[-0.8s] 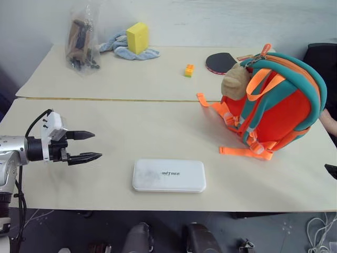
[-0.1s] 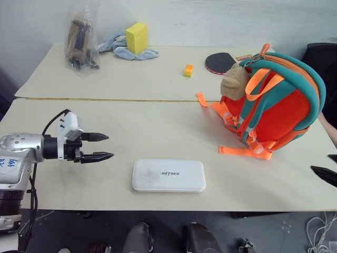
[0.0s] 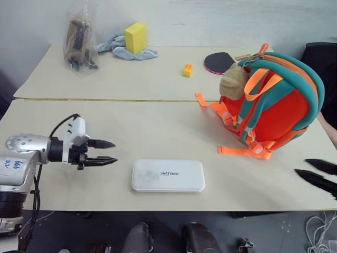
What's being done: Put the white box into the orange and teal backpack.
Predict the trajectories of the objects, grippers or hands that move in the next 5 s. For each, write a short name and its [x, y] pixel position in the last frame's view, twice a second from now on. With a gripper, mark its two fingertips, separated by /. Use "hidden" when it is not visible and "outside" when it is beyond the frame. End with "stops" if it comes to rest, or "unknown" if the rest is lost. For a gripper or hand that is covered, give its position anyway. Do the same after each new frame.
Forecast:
white flat box: [168, 176] [173, 175] [177, 174] [177, 174] [176, 171] [171, 164] [162, 126] [154, 93] [153, 82] [174, 67] [188, 73]
orange and teal backpack: [274, 102] [274, 102] [274, 102] [275, 104] [280, 106] [282, 106] [279, 104] [279, 99] [274, 99] [264, 117] [262, 129]
beige plush zipper charm: [235, 83] [235, 83] [235, 83] [236, 85] [241, 86] [243, 86] [240, 84] [240, 78] [232, 81] [224, 111] [229, 129]
left gripper: [116, 145]/[118, 160] [127, 158]/[129, 166] [138, 170]/[140, 172] [138, 169]/[141, 172] [157, 171]/[161, 169] [160, 165]/[164, 163] [150, 130]/[152, 127] [144, 100]/[146, 96] [145, 91]/[148, 87] [158, 79]/[161, 75] [168, 81]/[170, 82]
right gripper: [294, 169]/[304, 160] [255, 171]/[261, 165] [217, 172]/[219, 171] [212, 172]/[213, 170] [209, 170]/[211, 168] [210, 169]/[211, 167] [236, 147]/[251, 141] [240, 109]/[263, 102] [227, 100]/[245, 94] [237, 132]/[249, 124] [254, 151]/[263, 141]

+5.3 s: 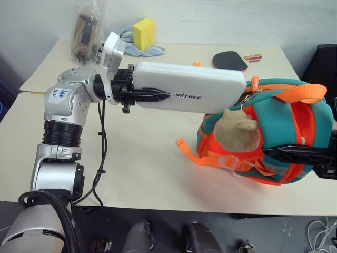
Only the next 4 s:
white flat box: [190, 88] [213, 107] hidden hidden hidden hidden hidden hidden hidden
orange and teal backpack: [265, 130] [263, 129] [257, 125] [255, 127] [255, 127] [254, 127] [253, 126] [258, 125] [257, 130]
beige plush zipper charm: [237, 131] [230, 129] [220, 123] [218, 120] [220, 123] [220, 120] [179, 109] [186, 137] [182, 141]
left gripper: [170, 90]/[171, 95] [202, 105]/[202, 113] [228, 89]/[226, 104] [208, 69]/[206, 97] [221, 105]/[219, 132] [215, 111]/[216, 120] [172, 102]/[173, 108] [177, 132]/[176, 140] [156, 128]/[154, 145]
right gripper: [262, 151]/[270, 141] [250, 149]/[259, 140] [234, 143]/[244, 135] [232, 146]/[243, 138] [231, 146]/[242, 139] [231, 146]/[242, 138] [243, 146]/[253, 138] [252, 142]/[263, 133] [267, 164]/[279, 149]

